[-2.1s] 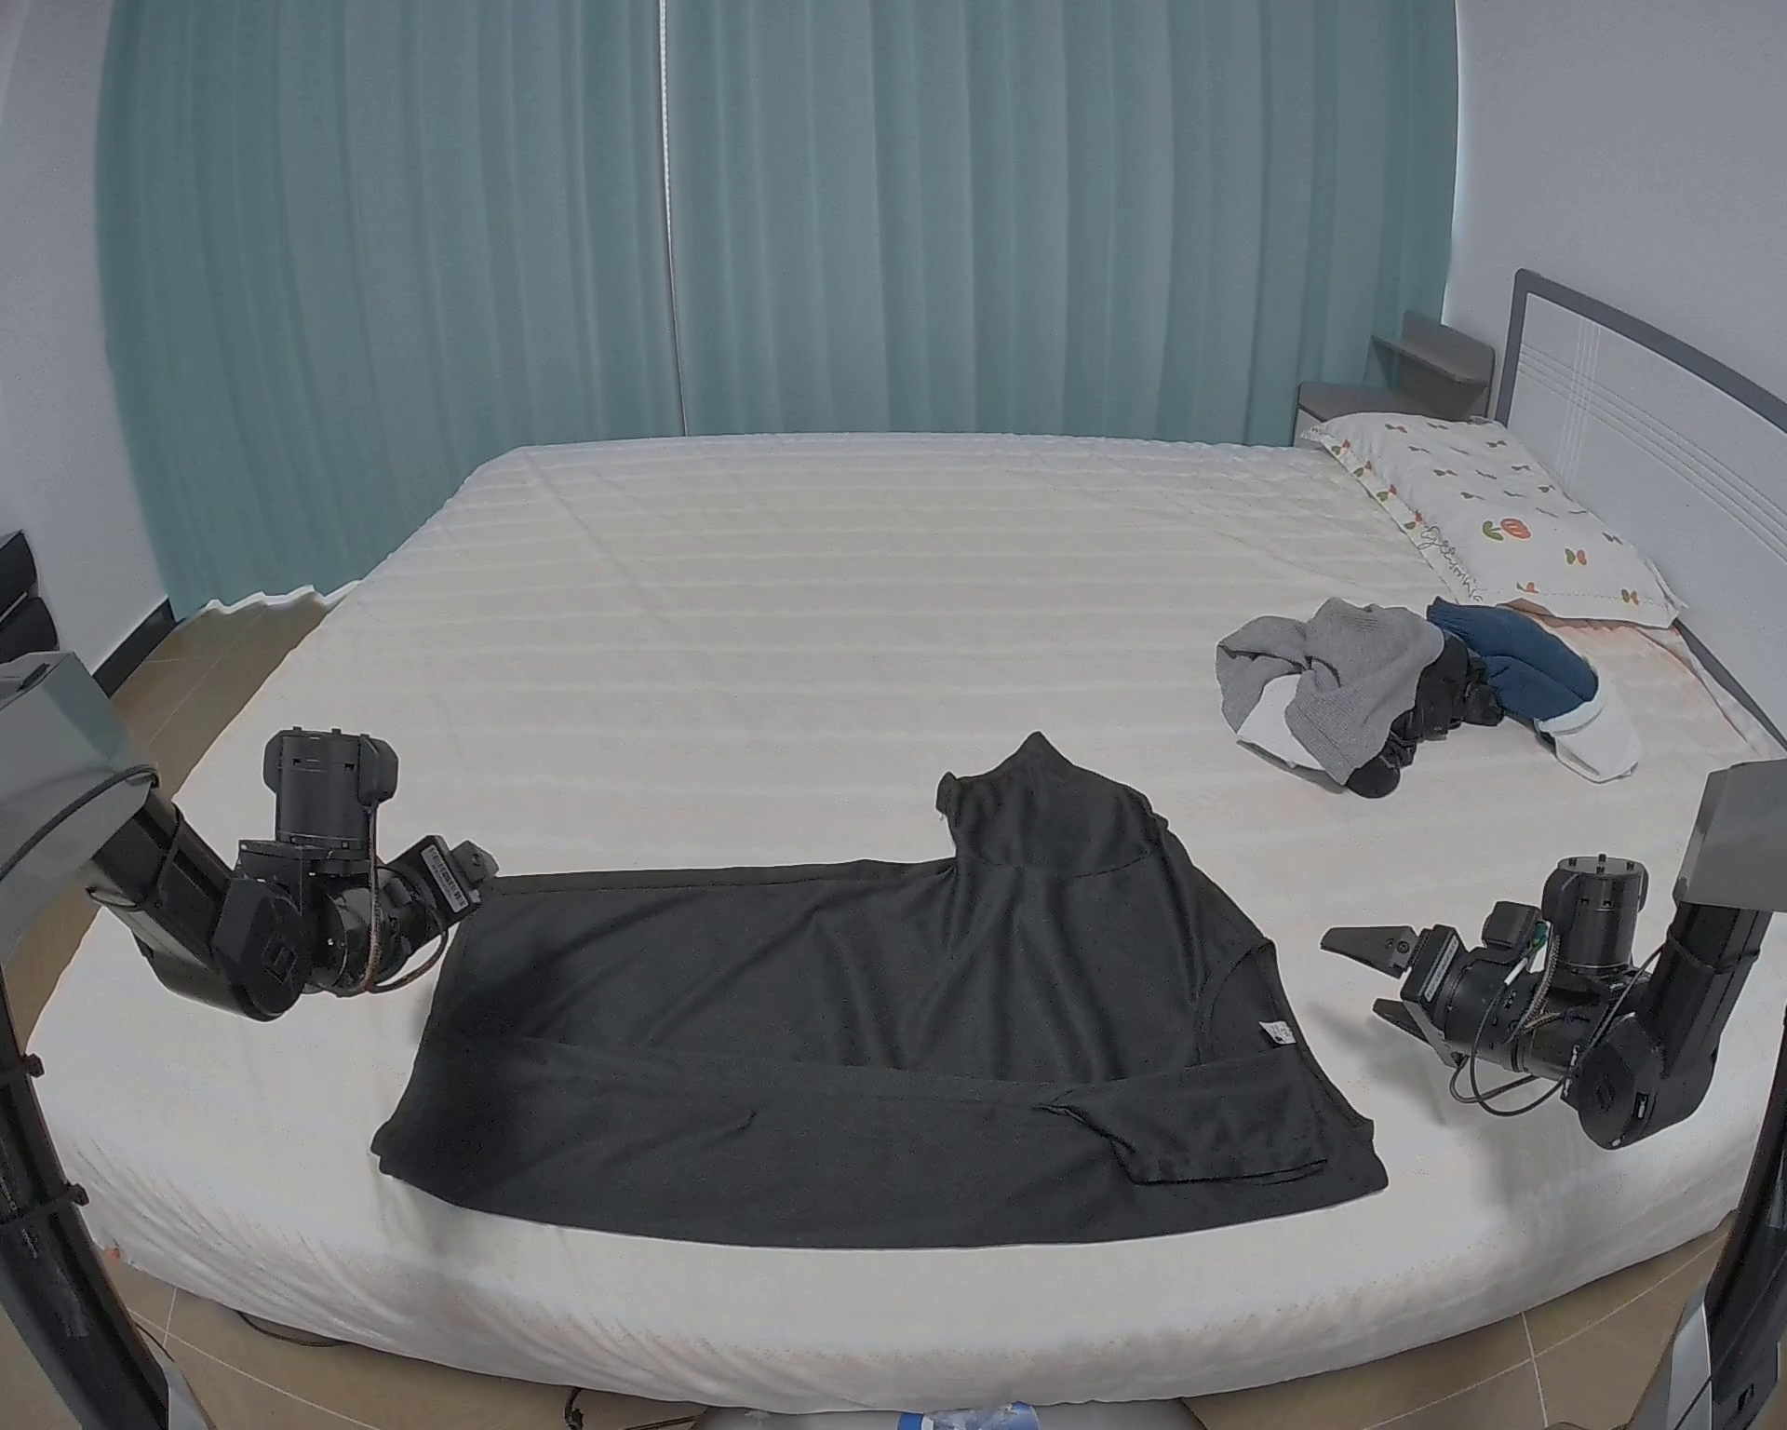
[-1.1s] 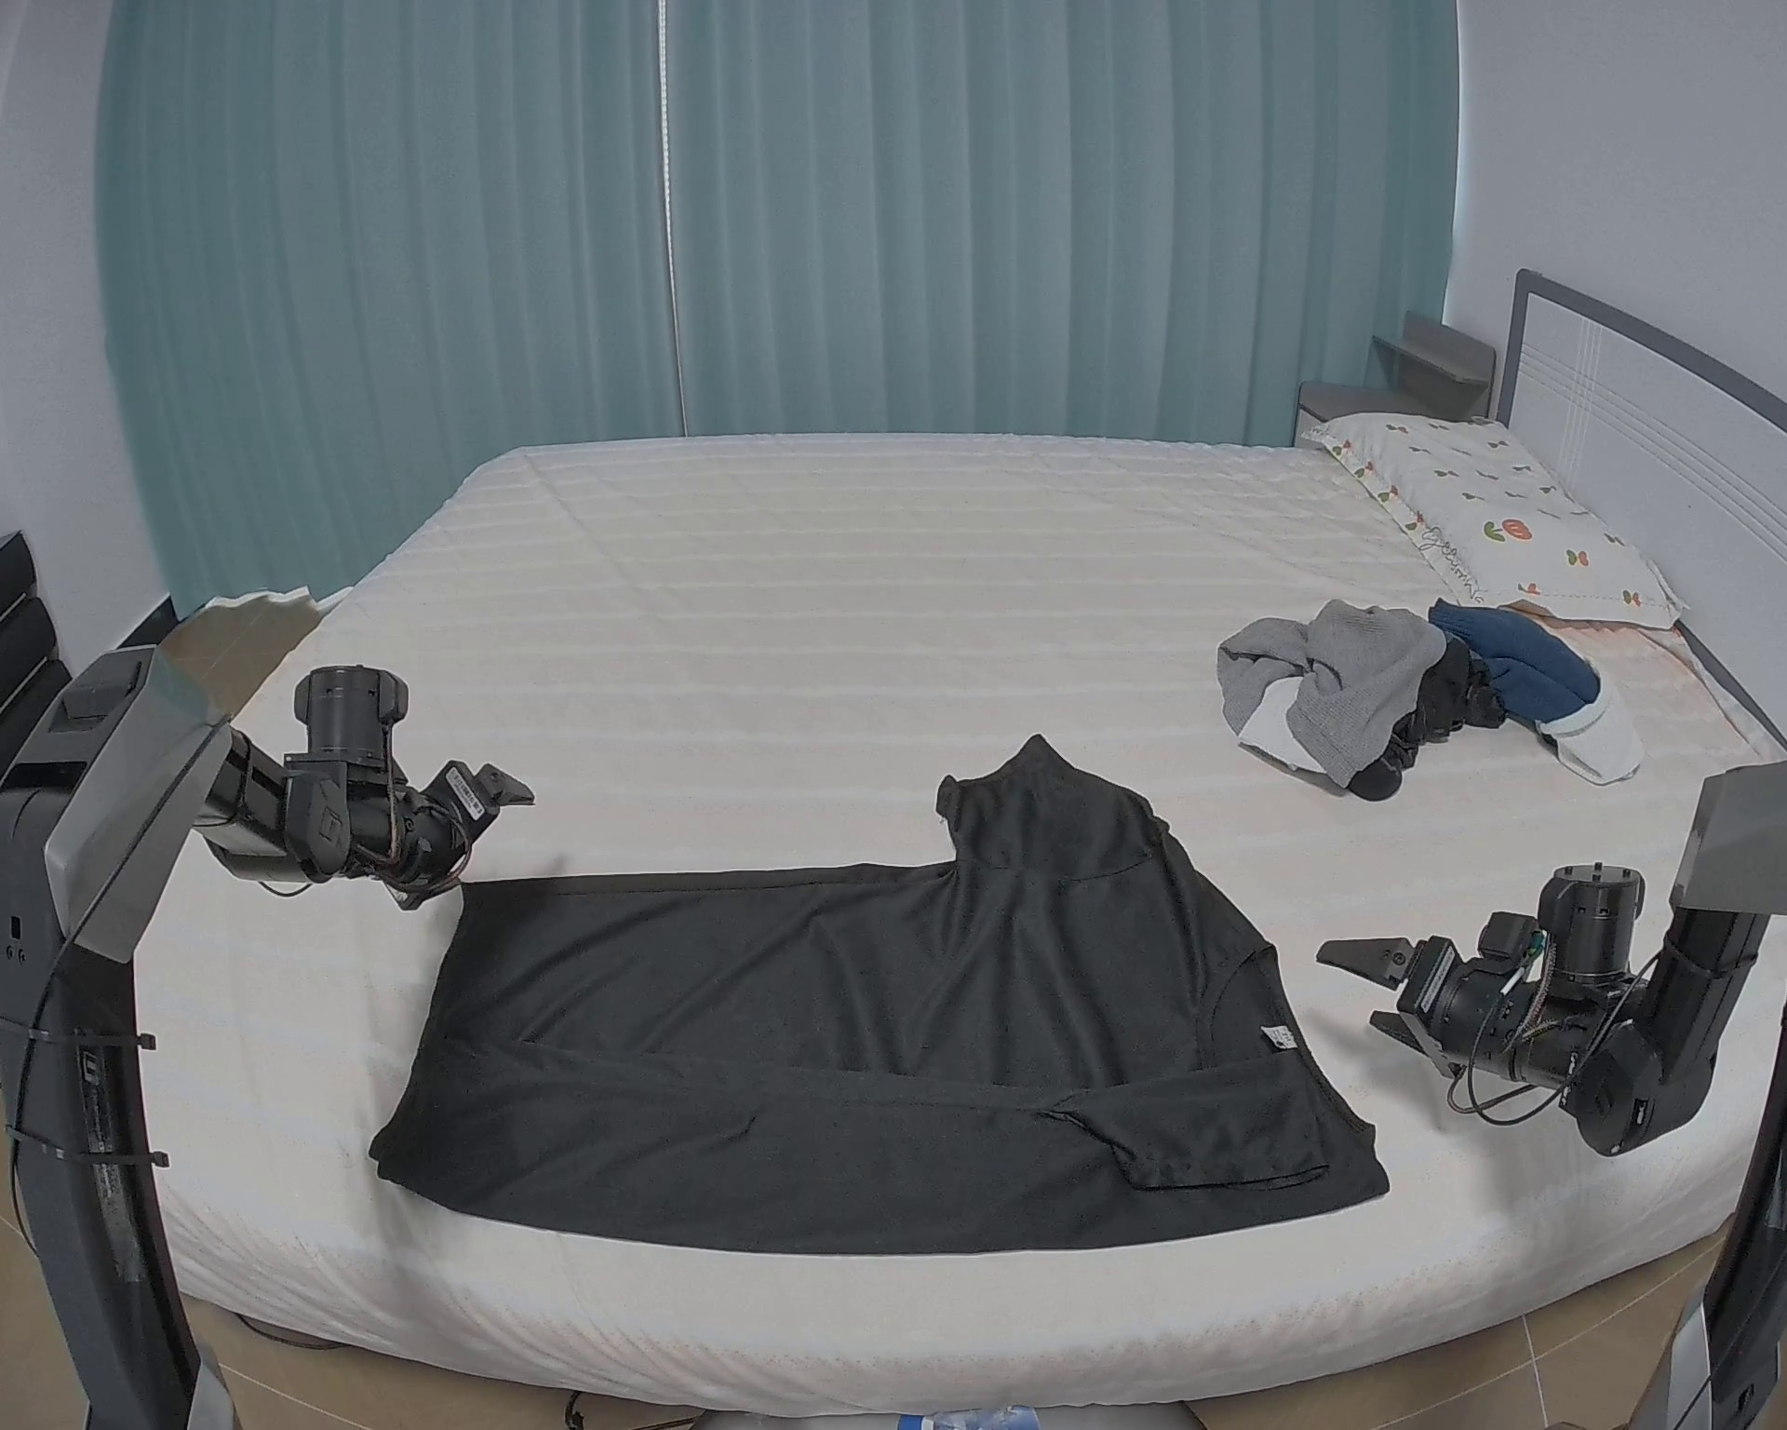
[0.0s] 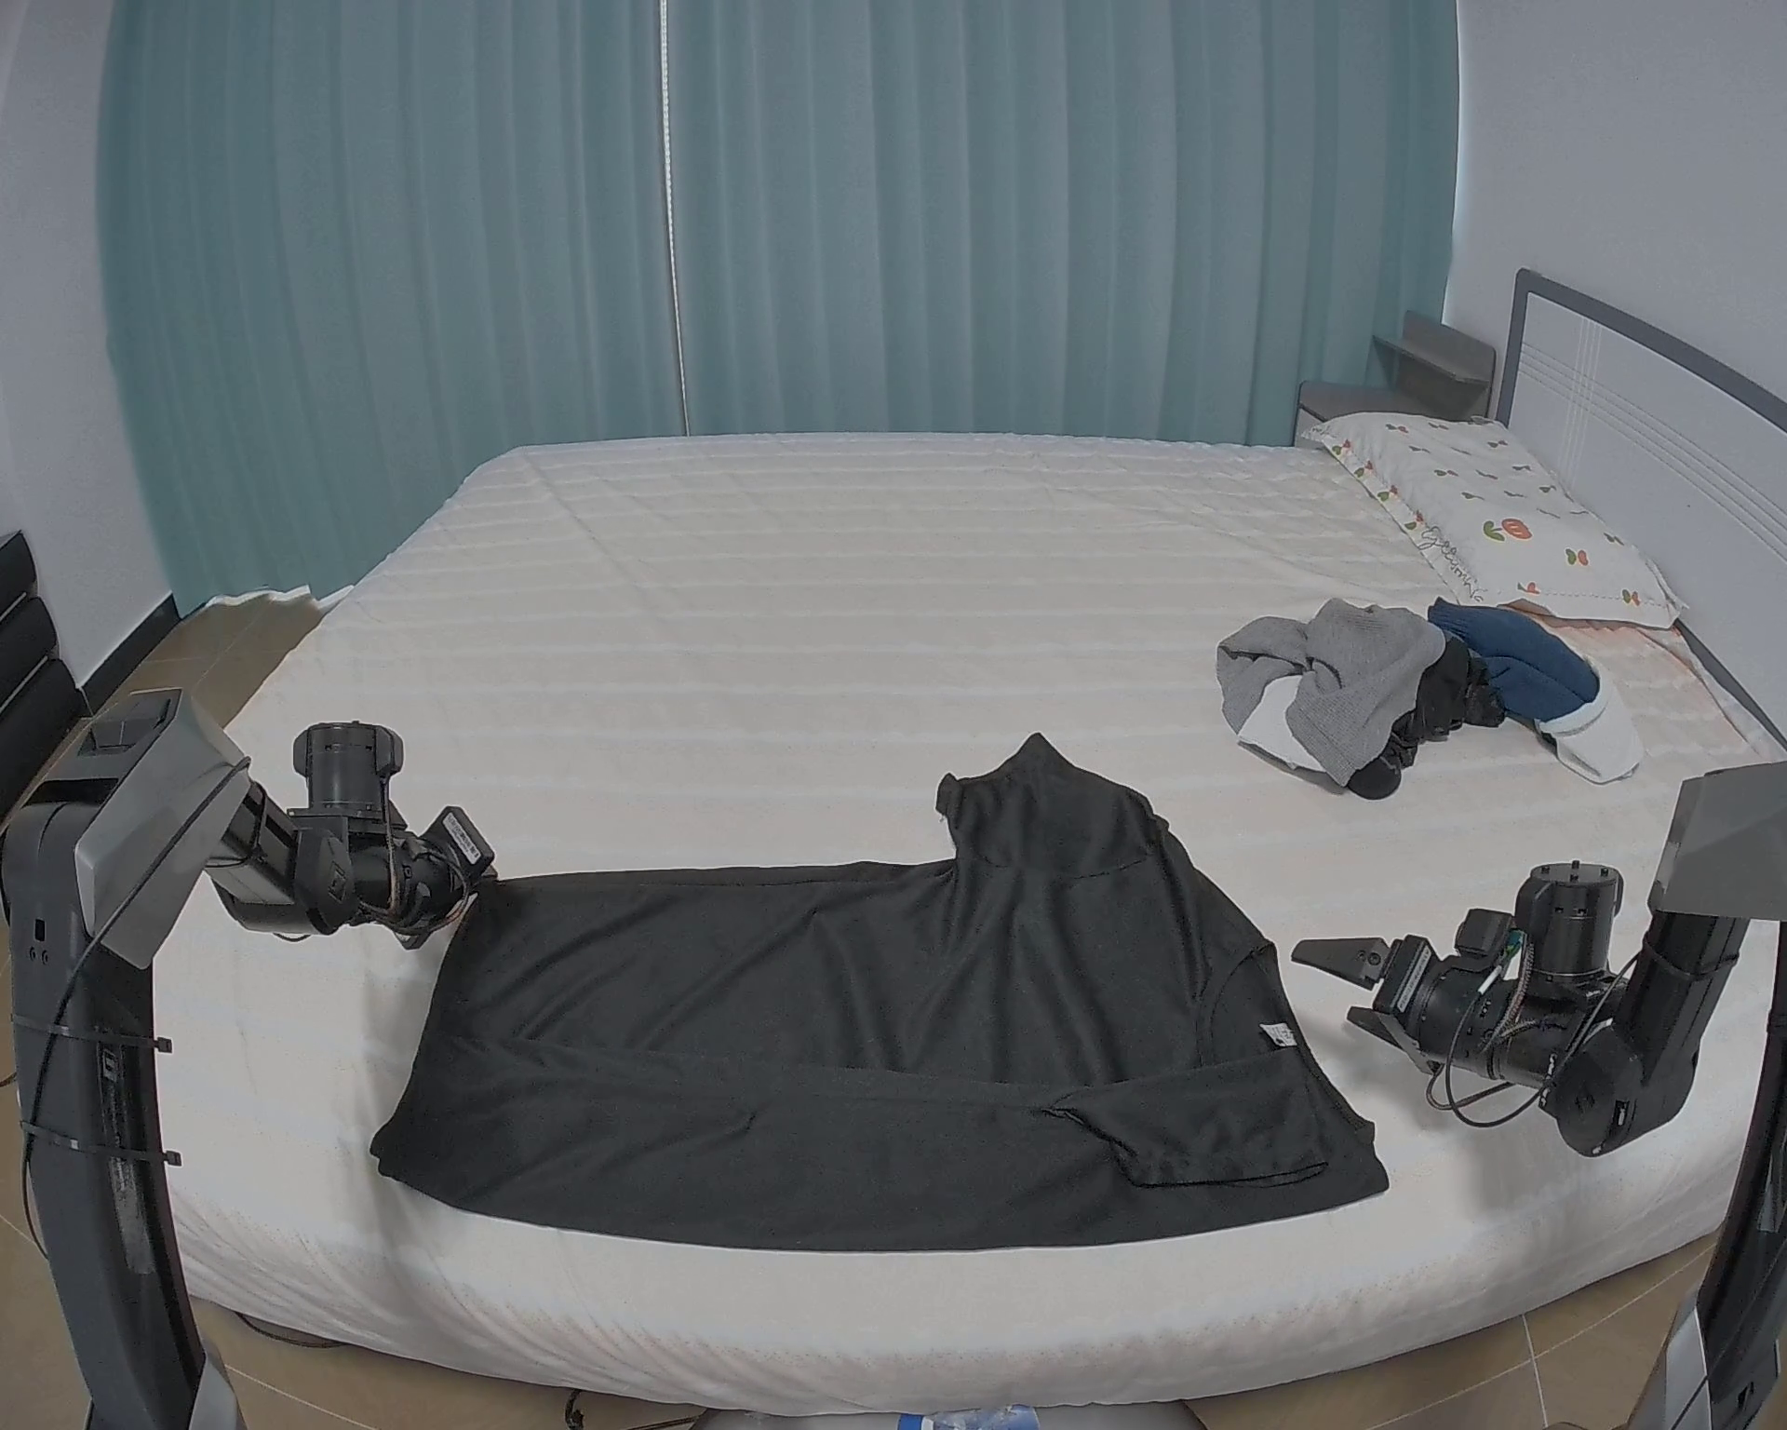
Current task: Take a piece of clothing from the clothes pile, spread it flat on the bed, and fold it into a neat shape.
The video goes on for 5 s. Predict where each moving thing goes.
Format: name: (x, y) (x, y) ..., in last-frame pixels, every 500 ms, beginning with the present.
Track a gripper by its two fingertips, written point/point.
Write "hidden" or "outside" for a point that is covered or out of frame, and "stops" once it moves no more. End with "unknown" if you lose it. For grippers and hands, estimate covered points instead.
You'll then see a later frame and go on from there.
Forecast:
robot's left gripper: (488, 877)/(492, 871) (477, 875)/(481, 869) (452, 851)/(455, 845) (424, 838)/(428, 832) stops
robot's right gripper: (1297, 937)/(1350, 998) (1220, 853)/(1285, 911) (1146, 797)/(1227, 842) (1158, 817)/(1235, 864) (1195, 866)/(1242, 902) (1257, 903)/(1261, 906) (1212, 880)/(1268, 922) (1230, 915)/(1238, 920) (1263, 924)/(1267, 927) (1212, 862)/(1285, 903) (1125, 795)/(1205, 839)

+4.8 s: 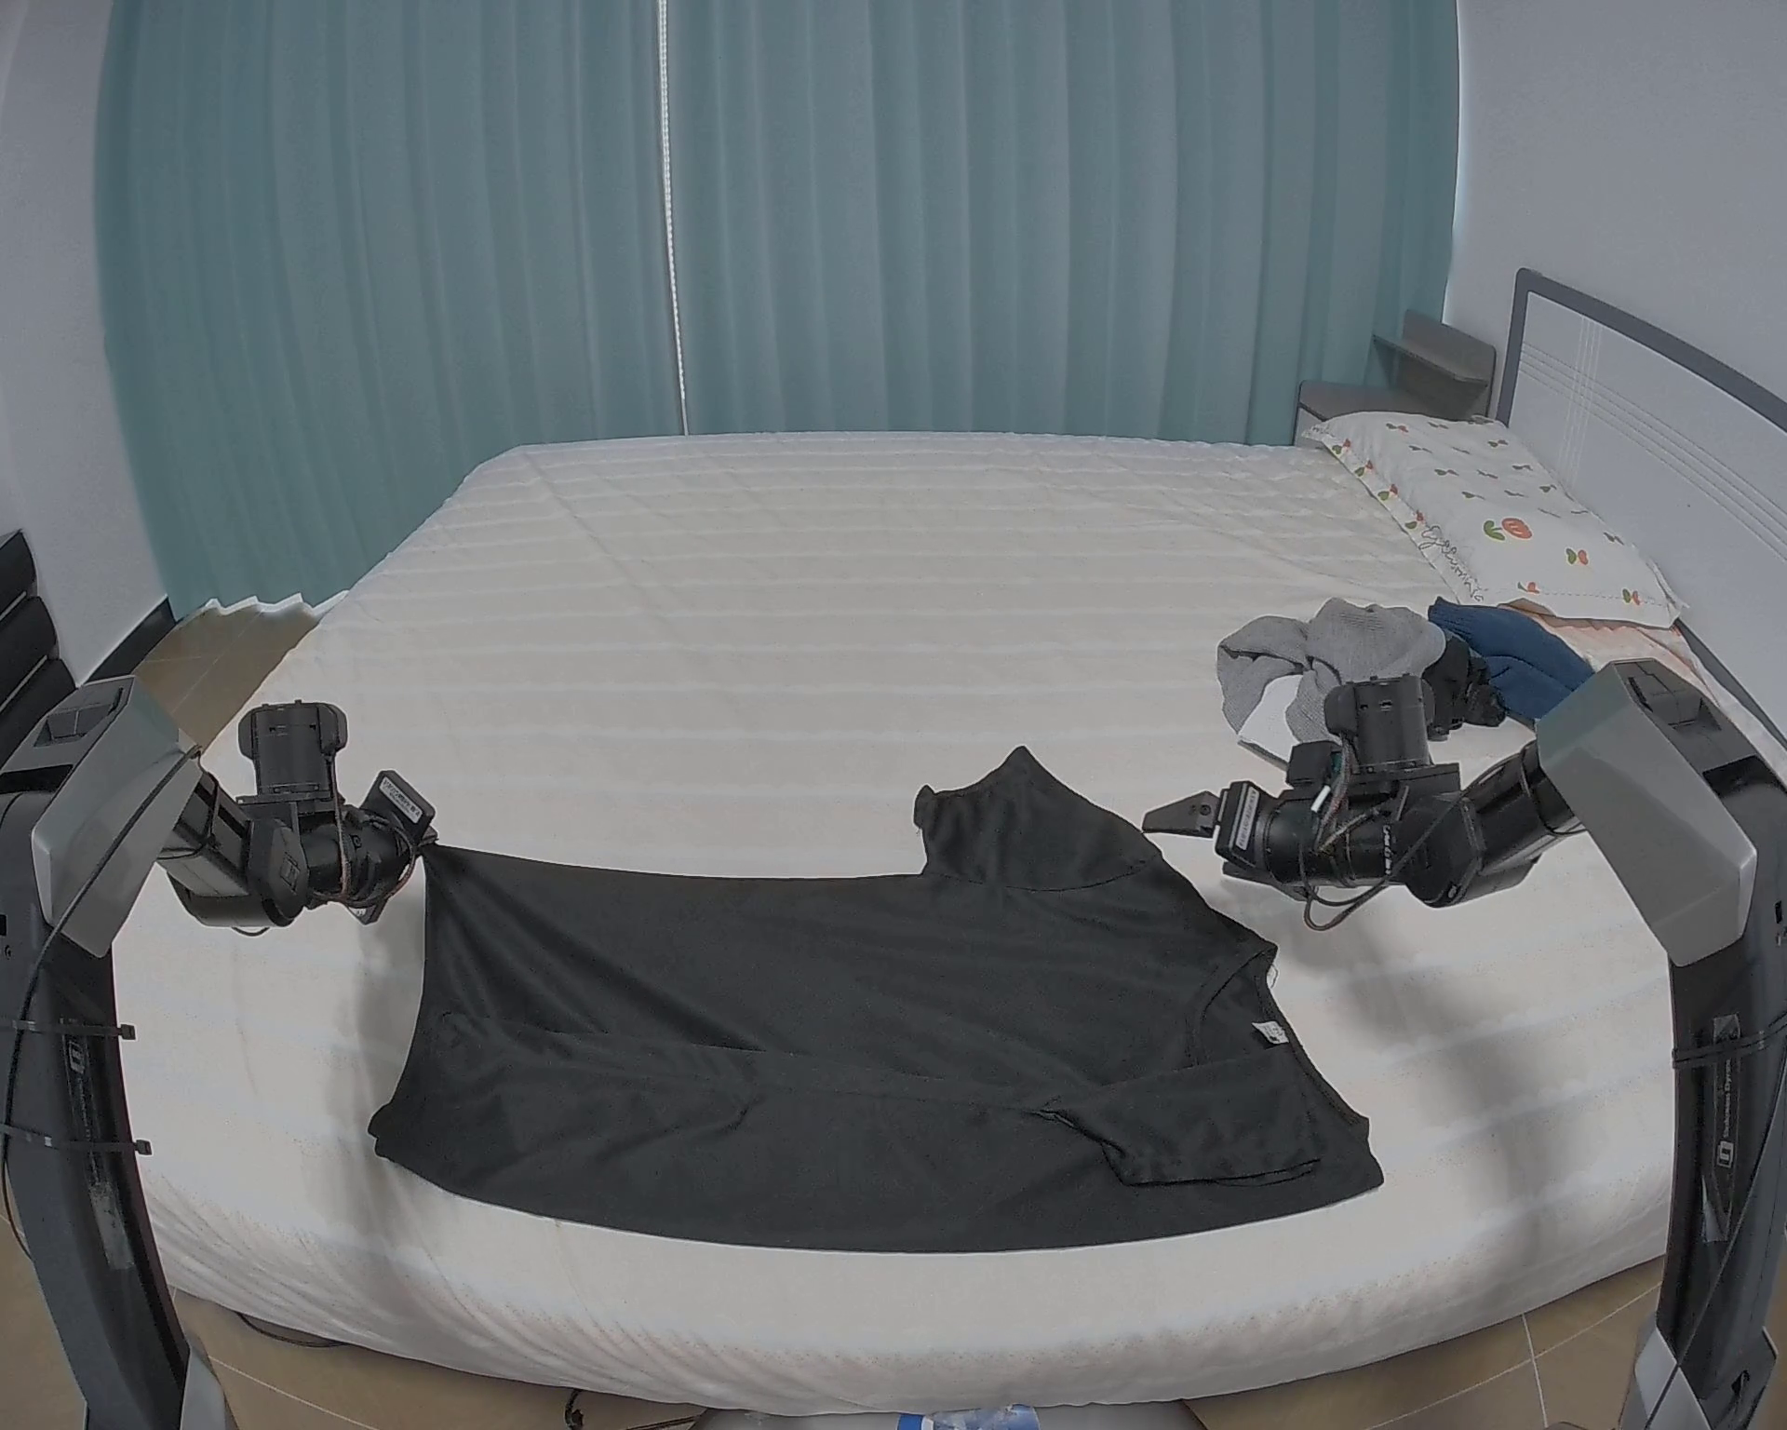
robot's left gripper: (428, 843)/(432, 837) (428, 846)/(431, 840) (427, 845)/(431, 839) (426, 839)/(430, 833) (418, 811)/(422, 805) (423, 834)/(428, 828) (410, 812)/(414, 807) (403, 857)/(409, 853) (399, 939)/(405, 937) (380, 973)/(416, 963) (328, 952)/(417, 906)
robot's right gripper: (1152, 807)/(1230, 852) (1101, 798)/(1181, 844) (1128, 821)/(1133, 824) (1169, 773)/(1173, 776) (1201, 735)/(1205, 739) (1212, 740)/(1216, 744) (1230, 750)/(1234, 754) (1245, 835)/(1250, 838) (1271, 952)/(1276, 954) (1262, 981)/(1293, 989) (1252, 908)/(1330, 960)

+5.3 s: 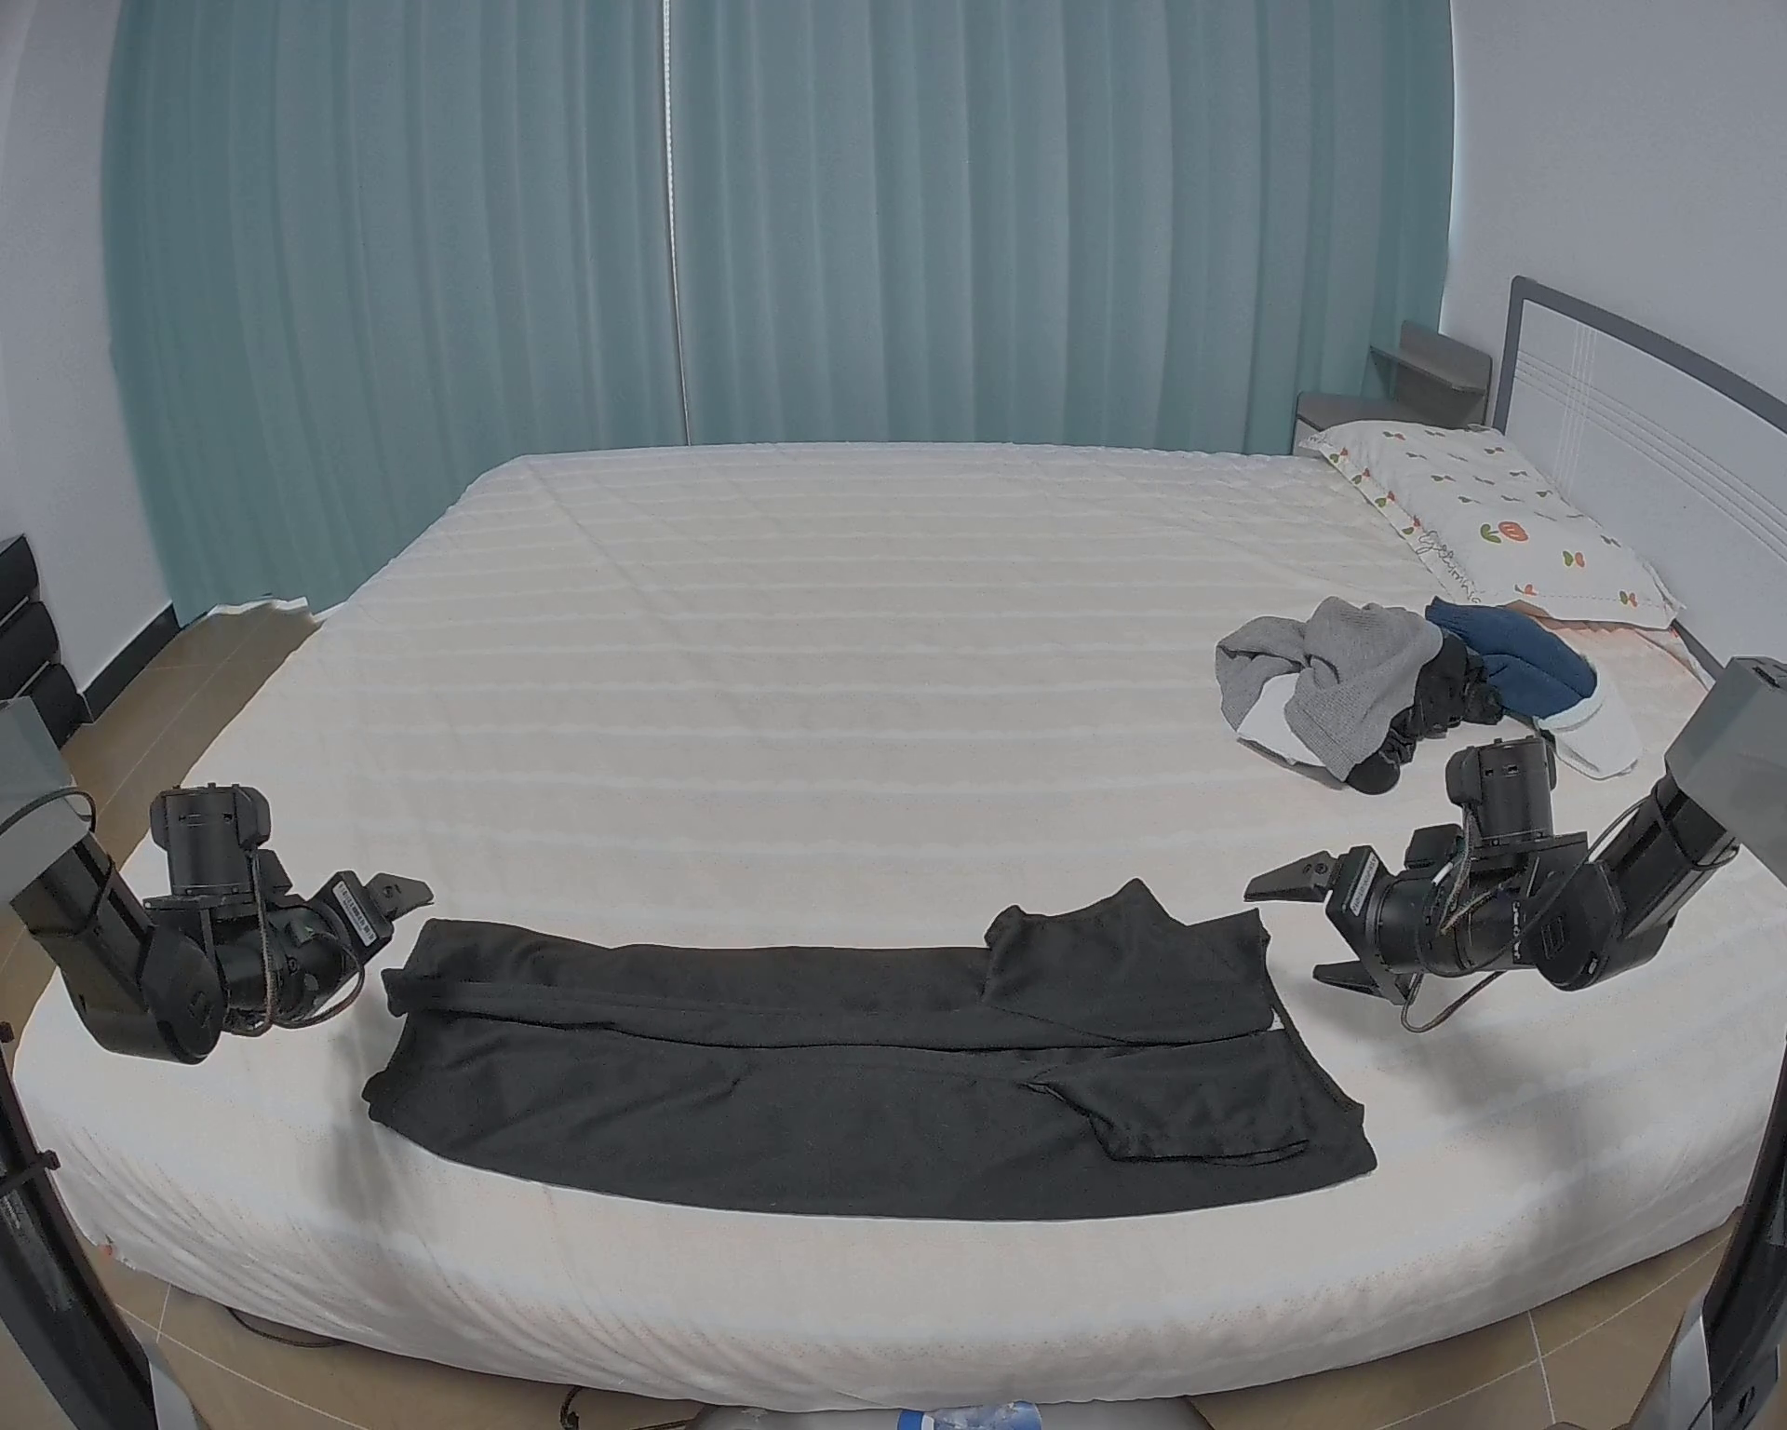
robot's left gripper: (357, 973)/(433, 900) (406, 999)/(428, 976) (401, 958)/(406, 953) (412, 943)/(416, 938) (412, 942)/(417, 937) (386, 840)/(390, 834) (397, 913)/(402, 909) (403, 984)/(410, 981) (387, 988)/(394, 985) (387, 1012)/(397, 1009) (325, 989)/(428, 952)
robot's right gripper: (1254, 878)/(1318, 959) (1251, 904)/(1313, 991) (1192, 920)/(1267, 1016) (1178, 939)/(1258, 1031) (1199, 968)/(1220, 994) (1213, 831)/(1217, 837) (1233, 936)/(1237, 941) (1238, 978)/(1244, 982) (1247, 976)/(1252, 980) (1249, 999)/(1257, 1004) (1243, 918)/(1328, 990)

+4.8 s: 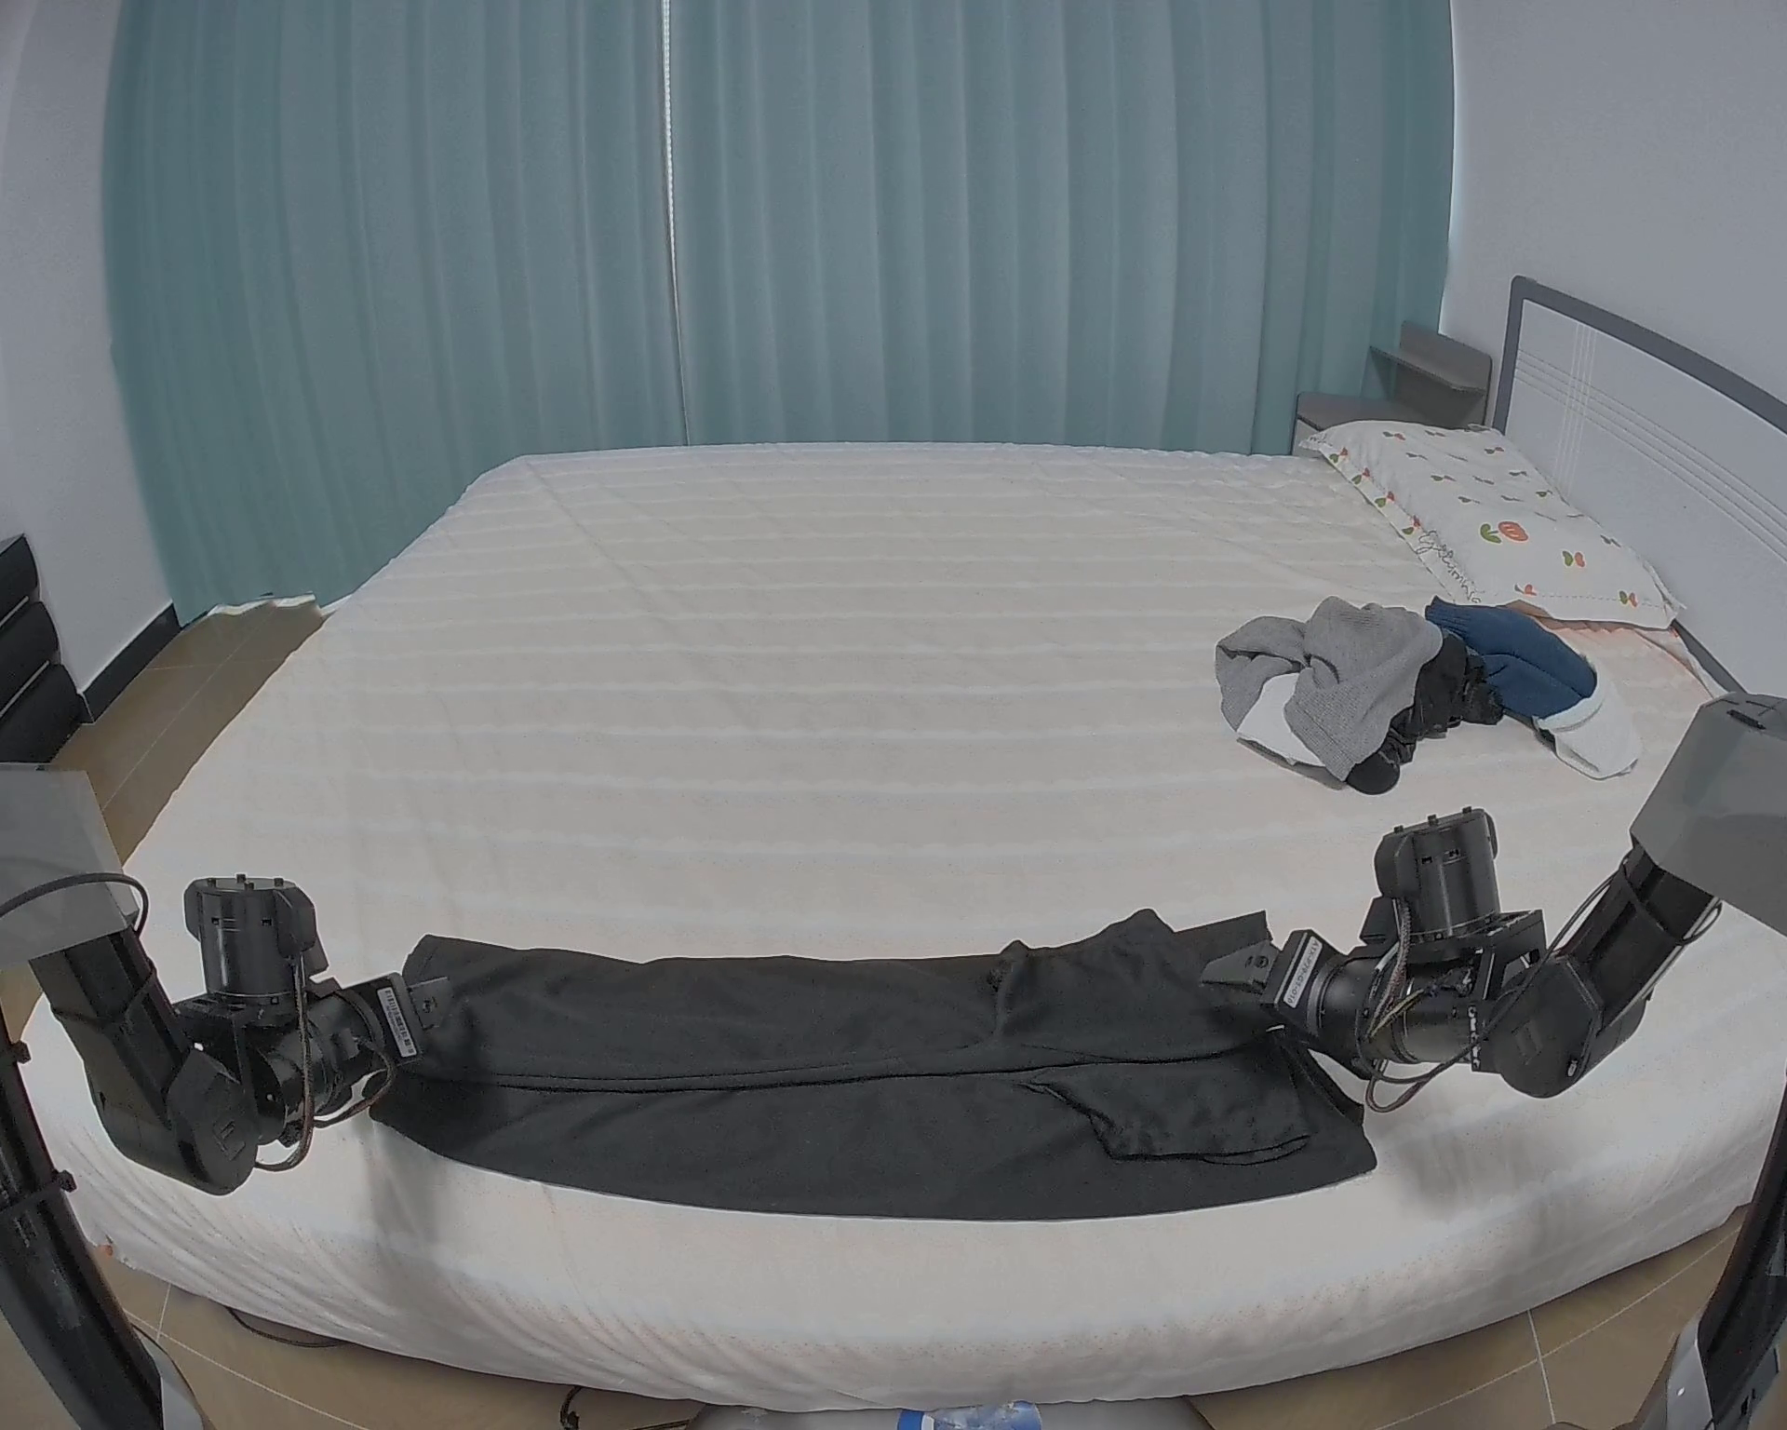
robot's left gripper: (340, 1016)/(442, 987) (348, 950)/(435, 888) (404, 955)/(456, 905) (417, 902)/(420, 898) (371, 976)/(442, 896) (384, 996)/(459, 902) (442, 1072)/(519, 976) (430, 1088)/(501, 998) (437, 1041)/(441, 1035) (407, 1048)/(454, 982) (398, 1072)/(464, 978)
robot's right gripper: (1215, 956)/(1300, 1018) (1259, 898)/(1341, 972) (1256, 897)/(1337, 973) (1258, 897)/(1338, 972) (1256, 900)/(1336, 976) (1259, 888)/(1340, 964) (1257, 883)/(1337, 960) (1248, 890)/(1330, 966) stops

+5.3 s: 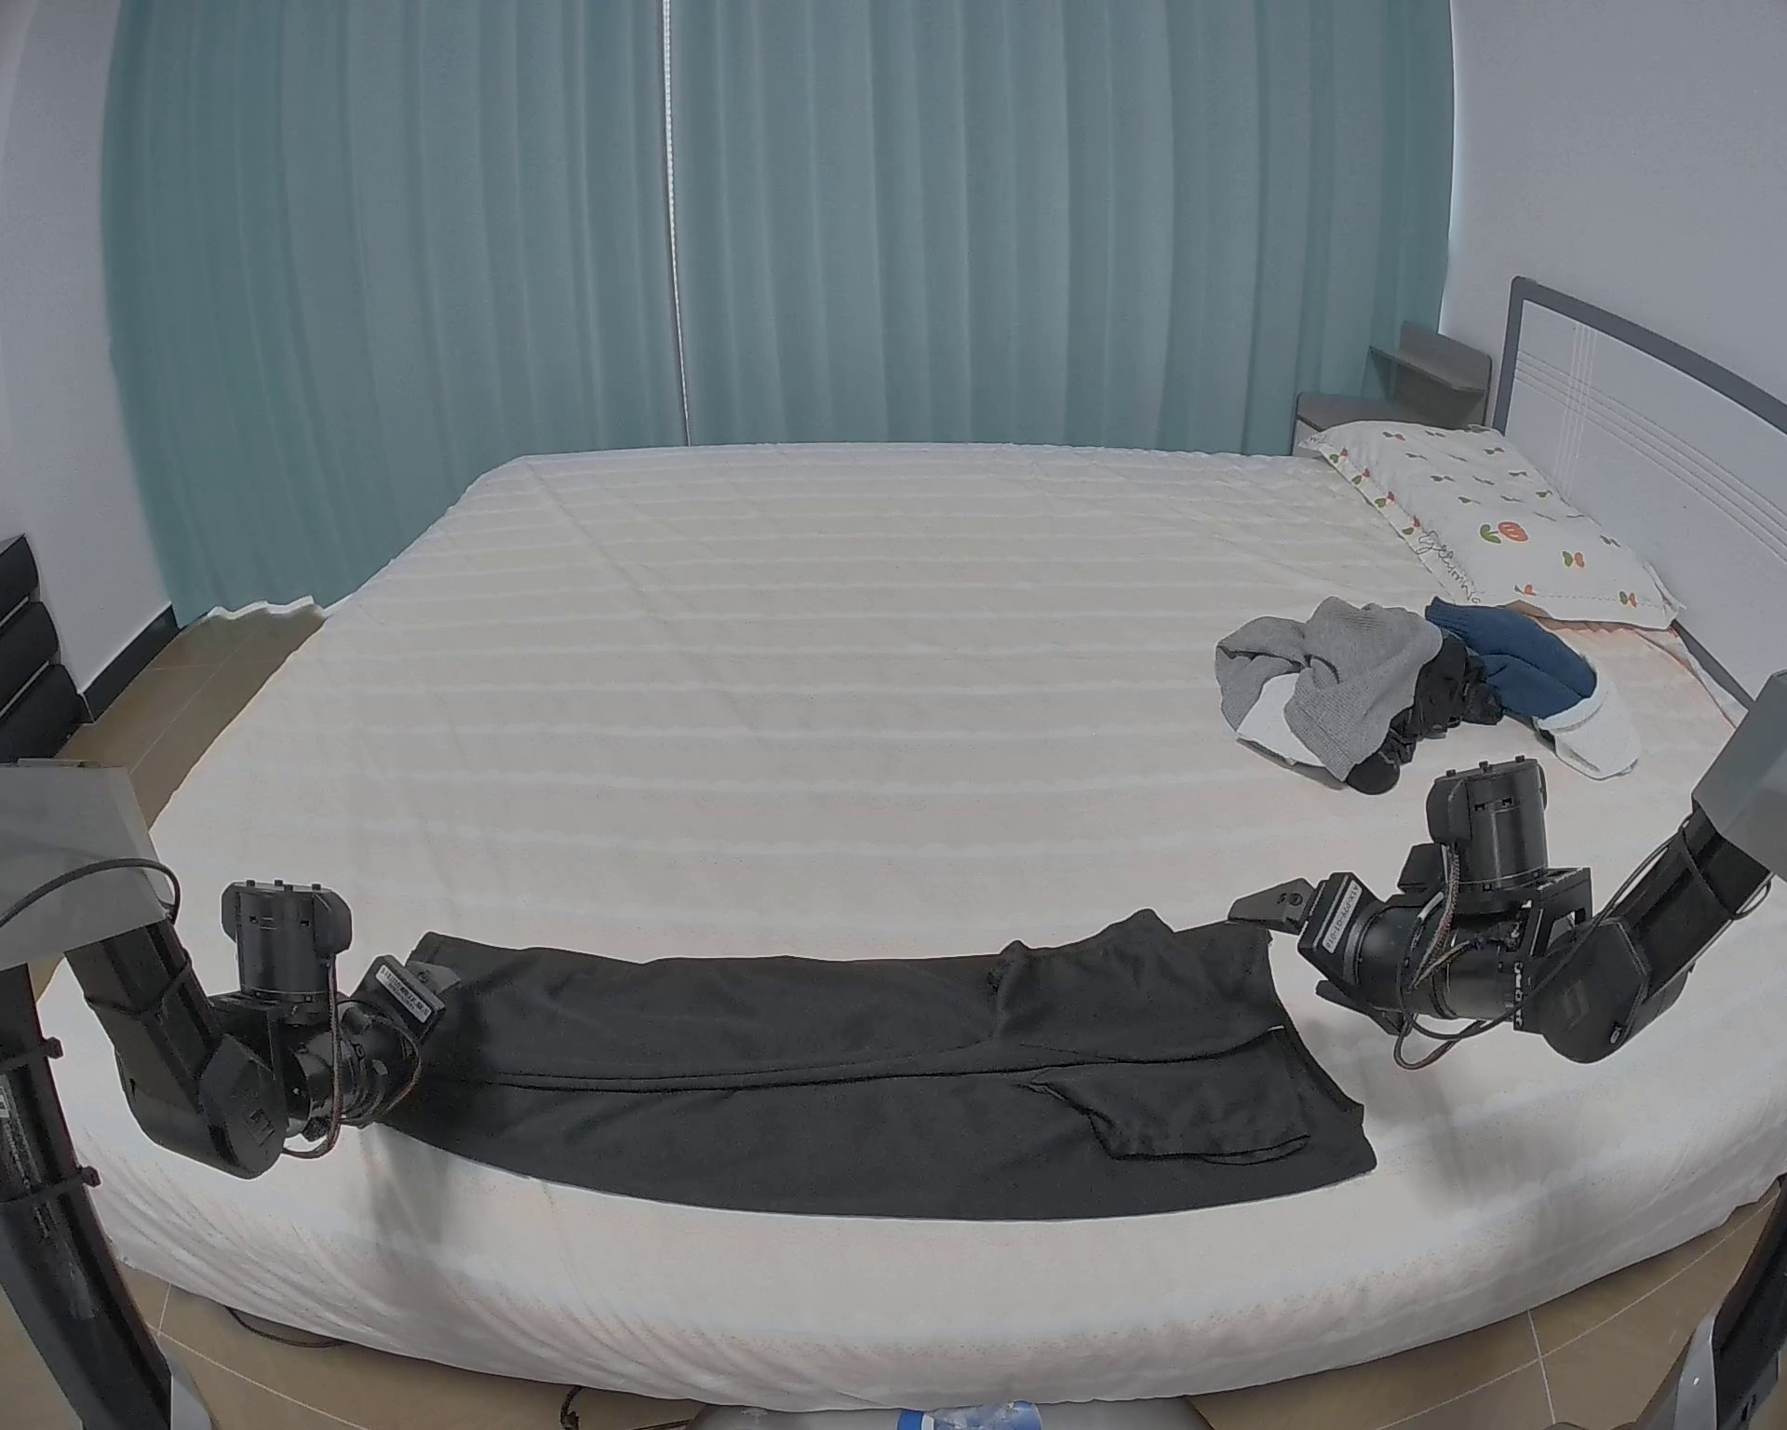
robot's left gripper: (403, 1055)/(448, 989) (410, 988)/(414, 982) (397, 852)/(400, 846) (399, 889)/(403, 883) (403, 900)/(406, 894) (406, 887)/(410, 882) (392, 827)/(394, 821) (400, 943)/(404, 938) (403, 1025)/(409, 1022) (354, 1031)/(439, 983) (364, 1033)/(449, 977)
robot's right gripper: (1239, 900)/(1322, 974) (1236, 903)/(1320, 978) (1231, 932)/(1318, 1004) (1214, 972)/(1306, 1040) (1216, 1009)/(1248, 1034) (1227, 971)/(1231, 975) (1240, 843)/(1244, 848) (1249, 977)/(1254, 980) (1243, 1023)/(1249, 1026) (1211, 967)/(1308, 1020) (1228, 931)/(1322, 991)

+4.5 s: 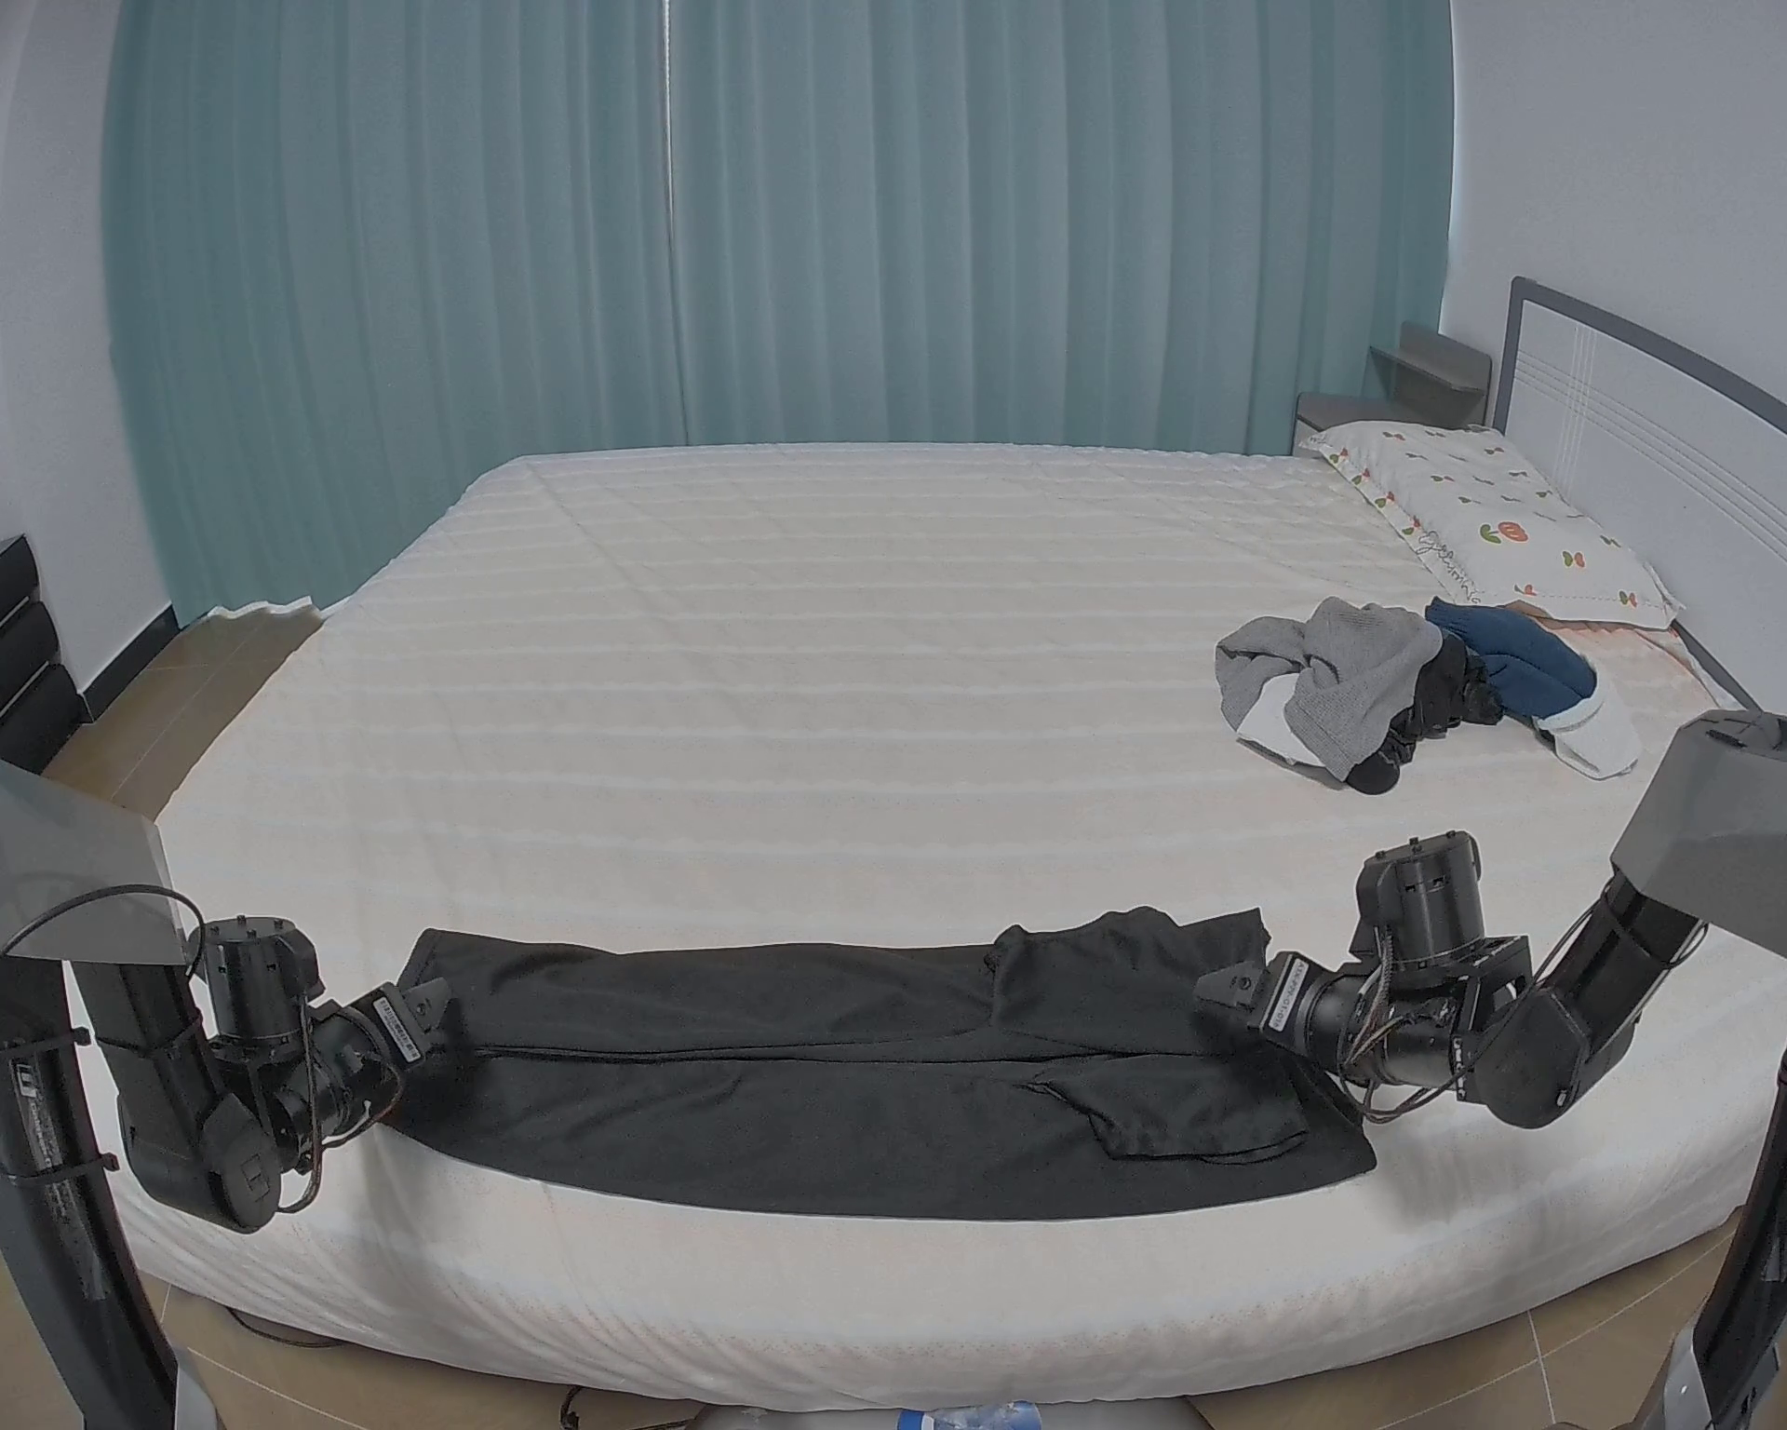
black T-shirt: (880, 1067) (880, 1067) (880, 1067) (880, 1067) (878, 1067) (880, 1050) (882, 1032) (882, 1028) (882, 1027) (883, 1021) (888, 1007)
robot's left gripper: (354, 1031)/(439, 983) (364, 1033)/(449, 977) (378, 1008)/(470, 980) (406, 1028)/(500, 1006) (443, 1011)/(451, 1009) (435, 989)/(443, 987) (433, 972)/(441, 971) (401, 986)/(494, 957) (450, 981)/(461, 978) (442, 964)/(450, 961) (462, 932)/(469, 928)
robot's right gripper: (1211, 967)/(1308, 1020) (1228, 931)/(1322, 991) (1223, 928)/(1317, 988) (1216, 933)/(1309, 993) (1214, 936)/(1308, 995) (1215, 933)/(1308, 994) (1214, 934)/(1308, 994) (1214, 935)/(1308, 995) (1214, 937)/(1308, 997) (1221, 928)/(1314, 990) (1224, 925)/(1316, 986)

